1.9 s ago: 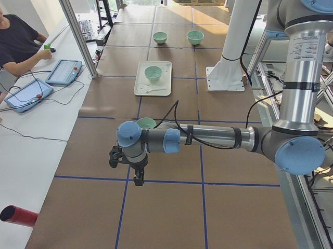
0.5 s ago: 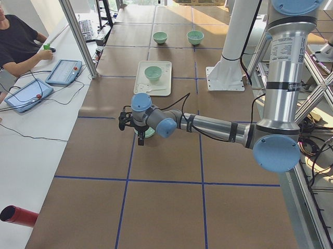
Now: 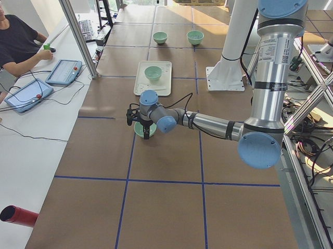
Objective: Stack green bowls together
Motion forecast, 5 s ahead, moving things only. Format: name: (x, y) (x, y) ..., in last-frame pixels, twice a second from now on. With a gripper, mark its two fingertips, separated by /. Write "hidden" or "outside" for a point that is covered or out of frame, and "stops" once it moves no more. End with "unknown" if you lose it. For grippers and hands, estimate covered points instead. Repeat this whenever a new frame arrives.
green bowl: (145, 128) (145, 128) (145, 128) (145, 127) (142, 121) (135, 106) (127, 90) (129, 81) (133, 76) (138, 72) (143, 68)
robot's left gripper: (145, 138)/(145, 125) (145, 142)/(145, 130) (145, 142)/(145, 133) (145, 138)/(145, 137) (143, 133)/(143, 132) (135, 114)/(135, 114) (132, 97)/(131, 96) (134, 90)/(134, 89) (140, 84)/(139, 84) (144, 80)/(144, 80) (149, 75)/(148, 74)
robot's right gripper: (158, 5)/(157, 1) (158, 5)/(157, 1) (157, 5)/(157, 1) (157, 5)/(157, 1) (157, 6)/(157, 3) (155, 13)/(155, 9) (155, 25)/(156, 22) (159, 33)/(160, 29) (162, 36)/(163, 33) (163, 36)/(163, 36) (161, 34)/(161, 34)

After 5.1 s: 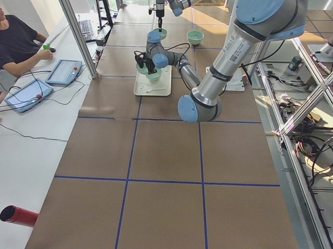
green bowl: (145, 67) (148, 69) (150, 71) (153, 72) (153, 72) (153, 72) (153, 72) hidden hidden hidden hidden
robot's left gripper: (150, 74)/(150, 74) (154, 74)/(154, 73) (154, 73)/(153, 73) (154, 77)/(150, 69) (148, 76)/(145, 66) (141, 80)/(139, 70) (131, 90)/(132, 80) (122, 100)/(125, 89) (120, 103)/(124, 93) stops
robot's right gripper: (160, 32)/(160, 32) (157, 29)/(157, 29) (157, 29)/(157, 28) (155, 28)/(155, 28) (150, 29)/(150, 29) (150, 39)/(150, 39) (154, 53)/(154, 53) (156, 60)/(157, 60) (155, 63)/(155, 62) (154, 63)/(156, 62) (150, 58)/(153, 54)

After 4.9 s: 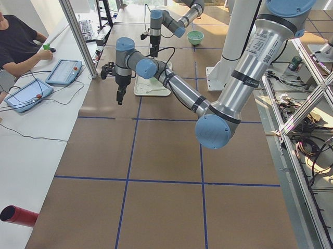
robot's left gripper: (120, 104)/(124, 94) (119, 111)/(124, 100) (118, 134)/(126, 120) (127, 159)/(135, 143) (140, 176)/(145, 158) (148, 183)/(152, 164) (152, 186)/(155, 167) stops
robot's right gripper: (151, 61)/(155, 57) (148, 45)/(151, 41) (150, 28)/(151, 24) (158, 16)/(156, 11) (164, 9)/(162, 5) (164, 8)/(163, 4) (165, 6)/(165, 2) stops

